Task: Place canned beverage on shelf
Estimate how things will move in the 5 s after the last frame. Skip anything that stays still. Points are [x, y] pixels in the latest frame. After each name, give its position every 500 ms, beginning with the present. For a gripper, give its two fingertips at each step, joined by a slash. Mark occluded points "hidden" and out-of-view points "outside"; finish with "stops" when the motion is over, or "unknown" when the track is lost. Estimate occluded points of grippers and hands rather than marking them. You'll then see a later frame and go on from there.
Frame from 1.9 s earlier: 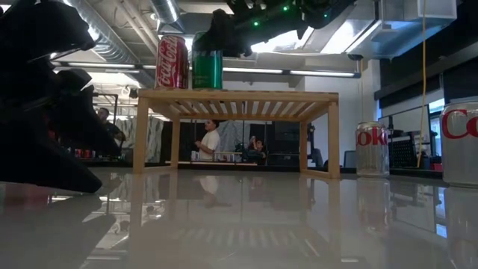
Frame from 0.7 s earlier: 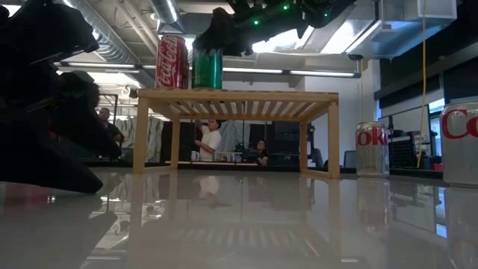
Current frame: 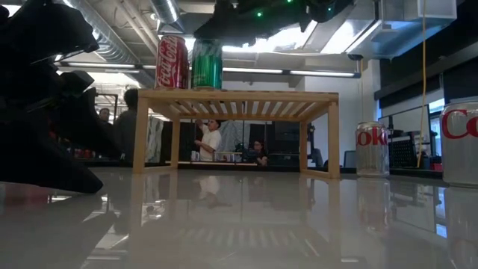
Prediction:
silver Diet Coke can: [373, 149] [373, 149] [373, 149] [373, 149] [373, 149] [373, 149] [373, 149] [370, 130] [357, 85] [327, 58] [288, 58]
robot's left gripper: [121, 157]/[103, 190] [122, 156]/[105, 188] [130, 127]/[113, 147] [143, 125]/[130, 133] [145, 121]/[129, 128] [146, 121]/[129, 128] [142, 121]/[122, 128] [142, 120]/[123, 127] [141, 122]/[120, 127] [142, 122]/[120, 127] [149, 122]/[133, 126]
robot's right gripper: [195, 35]/[210, 43] outside/[231, 13] outside/[311, 11] [358, 59]/[370, 61] [353, 92]/[371, 93] [357, 122]/[376, 121] [359, 142]/[378, 139] [368, 131]/[381, 129] [349, 69]/[363, 73] [315, 34]/[327, 44] [269, 37]/[279, 48]

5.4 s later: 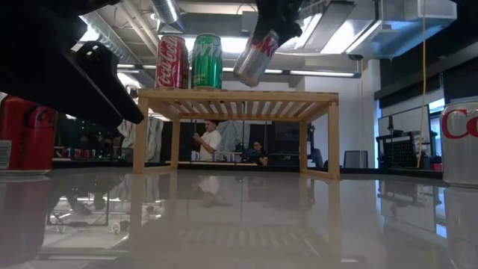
silver Diet Coke can: [256, 58] [255, 65] [251, 67] [248, 67] stops
robot's left gripper: [144, 121]/[124, 125] [144, 120]/[126, 124] [143, 121]/[124, 125] [142, 123]/[120, 127] [142, 123]/[120, 127] [141, 122]/[118, 126] [138, 120]/[112, 123] [138, 119]/[113, 121] [142, 115]/[122, 118] stops
robot's right gripper: [255, 45]/[265, 54] [256, 57]/[266, 64] [247, 56]/[259, 65] [241, 53]/[255, 62] [238, 48]/[252, 57] [264, 46]/[273, 50] [276, 64]/[287, 60] [258, 70]/[273, 71] [251, 71]/[265, 74] [245, 77]/[259, 78] [240, 82]/[254, 82]

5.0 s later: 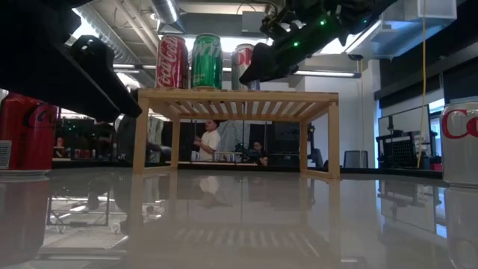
silver Diet Coke can: [469, 142] [469, 142] [469, 142] [469, 142] [469, 142] [469, 142] [468, 142] [437, 136] [399, 129] [360, 122] [351, 134]
robot's left gripper: [142, 115]/[122, 119] [142, 115]/[122, 119] [142, 114]/[121, 118] [143, 113]/[123, 115] [146, 111]/[127, 112] stops
robot's right gripper: [240, 82]/[254, 82] [239, 81]/[254, 80] [243, 74]/[256, 73] [316, 21]/[318, 38] [395, 71]/[396, 76] [451, 90]/[453, 91] outside/[474, 117] [476, 132]/[469, 130] [391, 59]/[388, 72] [359, 89]/[353, 99] [359, 124]/[349, 129]

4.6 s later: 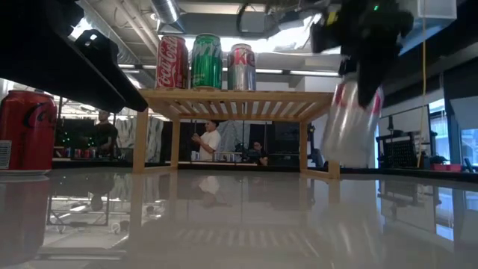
silver Diet Coke can: [353, 121] [350, 137] stops
robot's left gripper: [148, 109]/[127, 109] [148, 109]/[127, 109] [152, 110]/[136, 111] [153, 104]/[140, 106] [151, 118]/[136, 131] [154, 142]/[138, 156] [153, 143]/[136, 158] [153, 144]/[137, 159] [154, 142]/[140, 157] stops
robot's right gripper: [361, 105]/[353, 112] [358, 121]/[347, 127] [315, 33]/[309, 48] [255, 7]/[260, 11] [232, 30]/[238, 33] [232, 35]/[242, 40] [232, 35]/[243, 42] [231, 45]/[242, 52] [229, 62]/[240, 66] [231, 61]/[238, 63] [233, 55]/[241, 57]

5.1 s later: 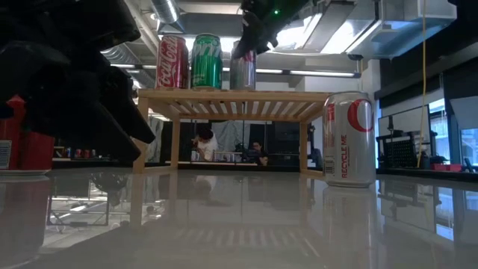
silver Diet Coke can: [349, 139] [349, 139] [349, 139] [349, 139] [349, 139] [349, 139] [349, 139] [349, 139] [348, 139] [347, 138] [284, 48]
robot's left gripper: [154, 141]/[141, 157] [155, 140]/[142, 156] [155, 140]/[142, 156] [155, 140]/[142, 156] [158, 138]/[146, 152] [166, 130]/[161, 133] [172, 125]/[170, 123] [171, 125]/[169, 123] [171, 125]/[168, 123] [171, 126]/[168, 123] [173, 124]/[170, 119]
robot's right gripper: [233, 56]/[241, 59] [233, 64]/[240, 68] [232, 66]/[241, 71] [237, 51]/[245, 57] [295, 33]/[294, 49] [357, 20]/[334, 43] [352, 31]/[339, 56] [353, 68]/[333, 84] [355, 101]/[333, 110] [344, 124]/[328, 126] outside/[275, 14]

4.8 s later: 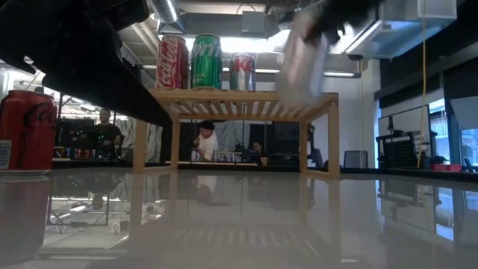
silver Diet Coke can: [304, 60] [255, 31] [244, 62] [245, 63] [245, 63] [256, 62] [273, 61] stops
robot's left gripper: [172, 125]/[169, 122] [174, 122]/[172, 117] [174, 122]/[172, 116] [174, 122]/[173, 116] [174, 122]/[173, 116] [174, 122]/[173, 116] [175, 121]/[175, 115] [178, 119]/[176, 113] [178, 118]/[177, 110] [178, 118]/[176, 110] [176, 115]/[173, 106]
robot's right gripper: [302, 44]/[296, 58] [248, 15]/[259, 27] [236, 48]/[247, 57] [240, 54]/[252, 61] [237, 51]/[250, 59] [236, 48]/[248, 55] [246, 35]/[258, 44] [259, 21]/[268, 30] [304, 44]/[309, 46] [317, 35]/[322, 39] [311, 46]/[316, 55]

